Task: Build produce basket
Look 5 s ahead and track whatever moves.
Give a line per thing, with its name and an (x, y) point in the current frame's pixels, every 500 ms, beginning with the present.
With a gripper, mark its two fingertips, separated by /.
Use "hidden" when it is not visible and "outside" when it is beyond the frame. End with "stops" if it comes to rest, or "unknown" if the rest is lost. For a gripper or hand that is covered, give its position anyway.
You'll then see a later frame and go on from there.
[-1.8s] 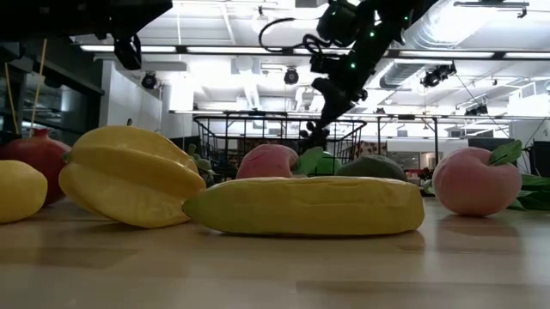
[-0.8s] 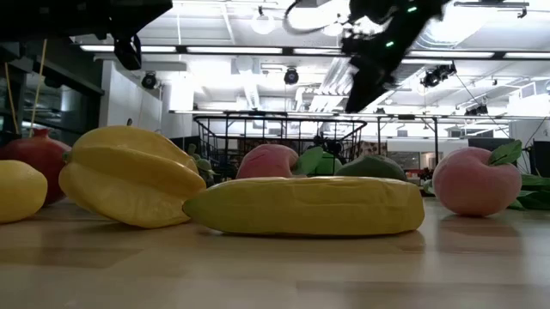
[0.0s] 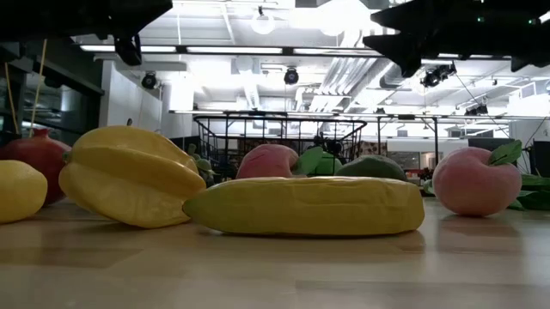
green pear: (134, 167) (134, 167) (134, 167) (134, 167) (134, 167) (134, 167) hidden hidden hidden hidden (179, 109)
robot's left gripper: (171, 2)/(171, 2) (174, 16)/(173, 13) (184, 61)/(178, 37) (157, 108)/(157, 93) (139, 128)/(145, 112) (135, 132)/(142, 118) (134, 138)/(138, 131) (142, 127)/(142, 123) (140, 127)/(141, 125) (146, 122)/(146, 122) (180, 60)/(180, 60)
robot's right gripper: (369, 18)/(362, 39) (366, 26)/(361, 46) (366, 26)/(361, 46) (366, 29)/(361, 48) (366, 30)/(361, 49) (366, 30)/(361, 49) (365, 32)/(361, 51) stops

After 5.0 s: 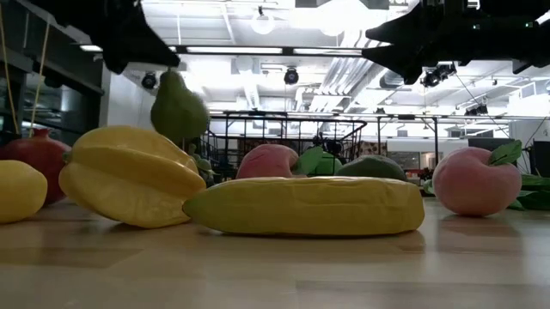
green pear: (179, 109) (210, 93) (241, 78) (257, 85) (250, 126) (244, 167) stops
robot's left gripper: (180, 60)/(180, 60) (182, 39)/(182, 39) (216, 16)/(216, 16) (265, 62)/(265, 62) (255, 114)/(255, 114) (257, 142)/(257, 142) (246, 136)/(247, 136) (241, 138)/(244, 139) (254, 102)/(263, 98) (238, 7)/outside (197, 6)/outside

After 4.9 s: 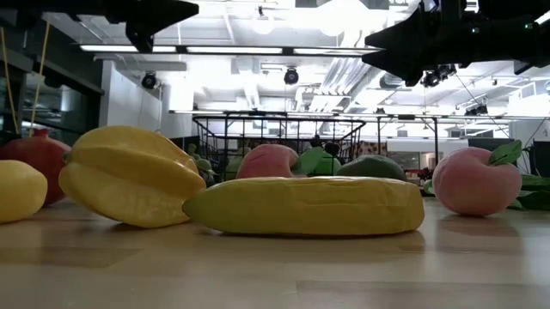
yellow starfruit: (132, 177) (132, 177) (132, 177) (132, 177) (133, 178) (134, 179) (155, 79) (189, 28) (207, 25) (205, 18) (215, 24)
robot's left gripper: (198, 7)/outside (199, 4)/outside (189, 34)/(186, 5) (172, 136)/(182, 120) (165, 153)/(175, 138) (166, 160)/(169, 156) (184, 34)/(184, 33) (192, 24)/(192, 23) (204, 1)/outside stops
robot's right gripper: (364, 42)/(361, 58) (364, 41)/(361, 58) (364, 41)/(361, 58) (364, 41)/(361, 58) (364, 41)/(361, 58) (364, 42)/(361, 58) (364, 44)/(361, 60) (364, 40)/(361, 58) (368, 33)/(361, 52) (368, 32)/(361, 52) (376, 33)/(364, 51)

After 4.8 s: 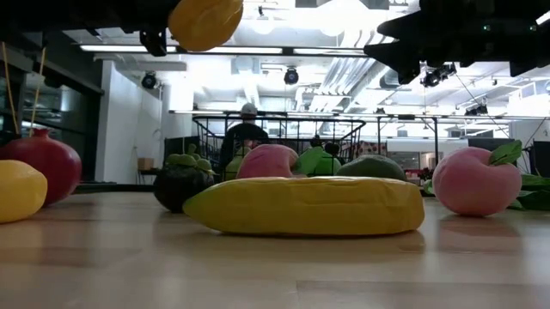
yellow starfruit: (205, 18) (229, 32) (248, 112) (244, 141) (240, 169) (239, 174) stops
robot's left gripper: outside (230, 21)/(230, 20) (254, 104)/(255, 104) (252, 142)/(253, 142) (247, 147)/(252, 146) (253, 86)/(261, 79) (212, 20)/(207, 1) (187, 15)/outside (188, 17)/outside stops
robot's right gripper: (376, 30)/(364, 50) (376, 28)/(363, 47) (376, 28)/(363, 47) (375, 28)/(363, 47) (375, 28)/(363, 47) (375, 28)/(363, 47) (375, 27)/(363, 47) (375, 23)/(363, 43) (376, 11)/(364, 33) (380, 15)/(351, 40) (407, 112)/(360, 125)

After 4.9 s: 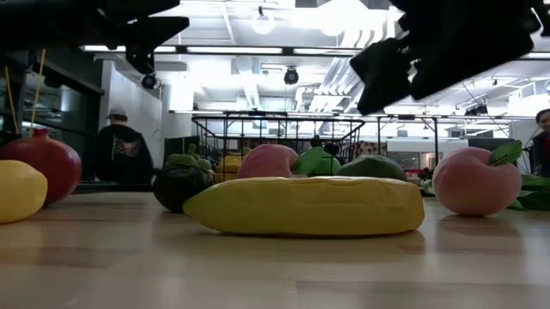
yellow banana: (305, 206) (305, 206) (319, 207) (339, 205) (339, 154) (332, 92) (326, 30) (316, 31) (305, 47) (296, 68) (291, 105)
robot's left gripper: (188, 20)/(180, 1) (188, 21)/(180, 3) (188, 21)/(180, 3) (188, 21)/(180, 4) (188, 22)/(180, 4) (188, 24)/(181, 6) (189, 25)/(181, 7) (190, 29)/(184, 12) (190, 24)/(183, 7) stops
robot's right gripper: (410, 97)/(364, 113) (420, 186)/(368, 186) (429, 236)/(377, 226) (420, 234)/(390, 229) (462, 123)/(421, 137) (431, 25)/(391, 49) outside (299, 45)/(298, 49) (298, 44)/(298, 49) (296, 83)/(298, 84) (298, 132)/(298, 133)

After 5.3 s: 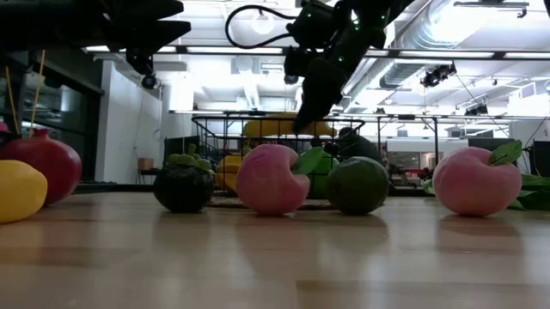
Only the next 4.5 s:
yellow banana: (289, 127) (288, 140) (288, 152) (288, 160) stops
robot's left gripper: (190, 24)/(184, 8) (190, 24)/(184, 8) (190, 25)/(183, 8) (188, 18)/outside (188, 18)/(179, 0) (186, 15)/outside (188, 17)/outside (145, 57)/(98, 7) (60, 122)/outside (50, 171)/outside
robot's right gripper: (295, 131)/(295, 133) (294, 125)/(297, 131) (338, 99)/(337, 108) (361, 30)/(350, 52) (366, 21)/(354, 41) (366, 21)/(354, 41) (365, 22)/(353, 42) (365, 27)/(353, 46) stops

